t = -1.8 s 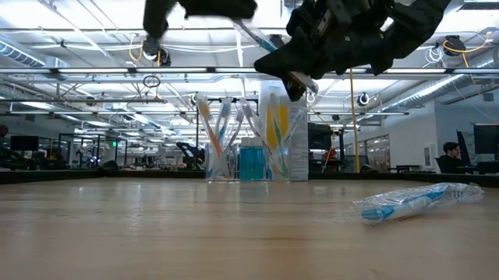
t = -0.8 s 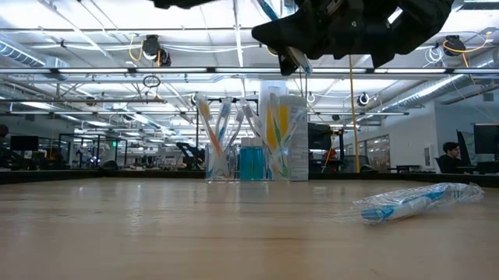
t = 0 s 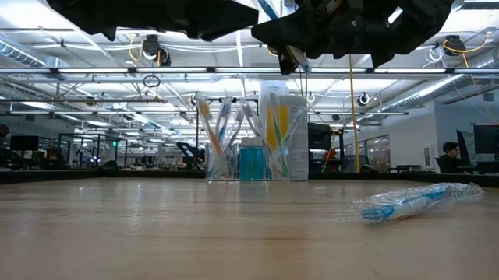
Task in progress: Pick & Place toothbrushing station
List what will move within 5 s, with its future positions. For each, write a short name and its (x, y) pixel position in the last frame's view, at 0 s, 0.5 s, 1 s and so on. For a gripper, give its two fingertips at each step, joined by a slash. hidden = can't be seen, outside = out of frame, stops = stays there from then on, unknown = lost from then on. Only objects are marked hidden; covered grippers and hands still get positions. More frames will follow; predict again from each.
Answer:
wrapped blue and white toothbrush: (278, 23) (278, 23) (277, 25) (275, 28) (274, 30) (271, 40) (259, 50) (237, 43) (211, 53) (210, 72) (210, 90)
robot's left gripper: (257, 19)/(257, 15) outside outside outside outside (259, 11)/(259, 10) (256, 35)/(256, 35) (230, 17)/(230, 16) (207, 25)/(207, 25) (205, 33)/(205, 33) (212, 54)/(213, 54)
robot's right gripper: (252, 31)/(251, 31) (252, 31)/(251, 31) (249, 37)/(249, 37) (249, 37)/(249, 38) (249, 37)/(249, 38) (248, 44)/(247, 49) (251, 75)/(252, 81) (275, 64)/(275, 68) (300, 80)/(299, 83) (315, 106)/(316, 105) (315, 106)/(316, 106)

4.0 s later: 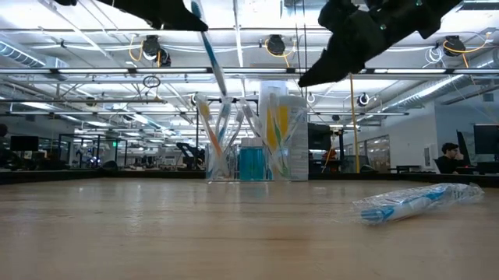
wrapped blue and white toothbrush: (211, 53) (210, 72) (210, 90) (210, 109) (203, 120) (199, 126) (200, 128) (201, 129) stops
clear organizer with toothbrushes: (249, 162) (249, 162) (249, 162) (249, 162) (242, 162) (237, 162) stops
small blue mouthwash bottle: (252, 159) (252, 159) (252, 159) (252, 159) (243, 159) stops
robot's left gripper: (207, 25)/(207, 25) (205, 33)/(205, 33) (212, 54)/(213, 54) (206, 78)/(207, 78) (201, 97)/(201, 97) (200, 110)/(204, 109) (200, 132)/(203, 133) (203, 129)/(204, 129) (203, 129)/(203, 129) (203, 139)/(205, 139) (203, 140)/(205, 140)
robot's right gripper: (300, 80)/(299, 83) (315, 106)/(316, 105) stops

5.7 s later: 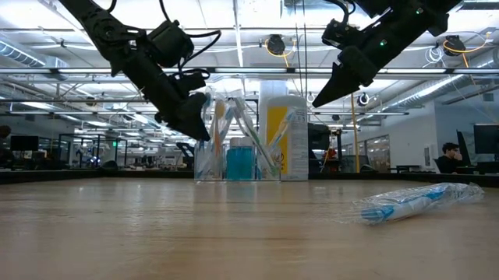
wrapped blue and white toothbrush: (417, 202) (417, 202) (417, 202) (417, 202) (417, 202) (409, 198) (396, 192) (382, 185) (308, 85) (262, 24) (259, 23)
robot's left gripper: (201, 139)/(208, 140) (187, 119)/(195, 118) (177, 88)/(183, 81) (178, 82)/(182, 74) (178, 82)/(182, 74) (178, 82)/(183, 74) (178, 82)/(183, 74) (178, 82)/(183, 74) (185, 73)/(191, 62) (197, 54)/(201, 36) (235, 77)/(241, 50)
robot's right gripper: (314, 105)/(315, 105) (314, 105)/(315, 105) (307, 98)/(309, 98) (293, 95)/(295, 95) (315, 41)/(301, 54) (445, 154)/(407, 152) (474, 210)/(437, 199) (445, 207)/(443, 206) (326, 81)/(325, 79) (287, 61)/(287, 59) (283, 54)/(282, 52)

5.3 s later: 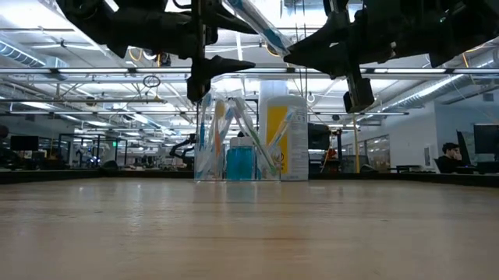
wrapped blue and white toothbrush: (257, 23) (255, 24) (253, 25) (251, 27) (251, 35) (251, 44) (253, 49) (255, 45) (257, 44) (259, 45) (258, 50)
robot's left gripper: (254, 64)/(257, 32) (254, 55)/(256, 21) (253, 53)/(257, 18) (278, 54)/(282, 16) (278, 54)/(281, 34) (279, 53)/(280, 45) (278, 46)/(278, 44) (276, 35)/(276, 32) (273, 50)/(273, 48) (274, 49)/(274, 48) (273, 54)/(273, 52)
robot's right gripper: (283, 57)/(283, 55) (282, 57)/(282, 55) (280, 58)/(280, 57) (281, 61)/(281, 59) (282, 60)/(281, 57) (280, 50)/(279, 42) (288, 47)/(287, 38) (292, 30)/(292, 27) (292, 18)/(290, 23) (273, 20)/(269, 37) (260, 19)/(258, 31)

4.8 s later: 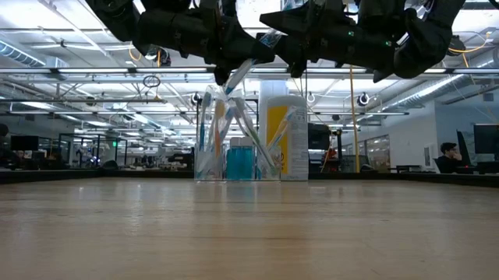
wrapped blue and white toothbrush: (259, 49) (258, 53) (262, 64) (275, 89) (278, 102) (277, 121) (279, 132) (281, 136) stops
robot's left gripper: (272, 56)/(273, 54) (273, 54)/(274, 52) (271, 61)/(272, 56) (257, 94)/(262, 86) (255, 97)/(262, 86) (251, 103)/(259, 91) (251, 102)/(259, 90) (252, 102)/(259, 90) (252, 101)/(259, 90) (231, 87)/(235, 74) (170, 35)/(173, 24)
robot's right gripper: (259, 21)/(256, 37) (258, 31)/(258, 32) (257, 34)/(257, 35) (266, 73)/(266, 73) (279, 57)/(279, 57) (275, 90)/(276, 90) (275, 108)/(276, 108) (270, 124)/(273, 125) (268, 119)/(275, 120) (289, 75)/(294, 77) (331, 50)/(333, 54)

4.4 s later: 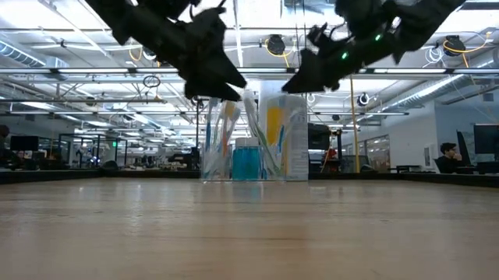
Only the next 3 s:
robot's left gripper: (244, 98)/(250, 86) (189, 46)/(194, 36) (134, 18)/(133, 5) (116, 35)/(111, 25) (116, 41)/(110, 31) (127, 58)/(123, 48) (128, 64)/(123, 54)
robot's right gripper: (282, 92)/(287, 94) (318, 46)/(321, 49) (352, 39)/(350, 46) (397, 6)/(386, 17) (401, 23)/(391, 33) (392, 49)/(384, 57) (392, 56)/(383, 64)

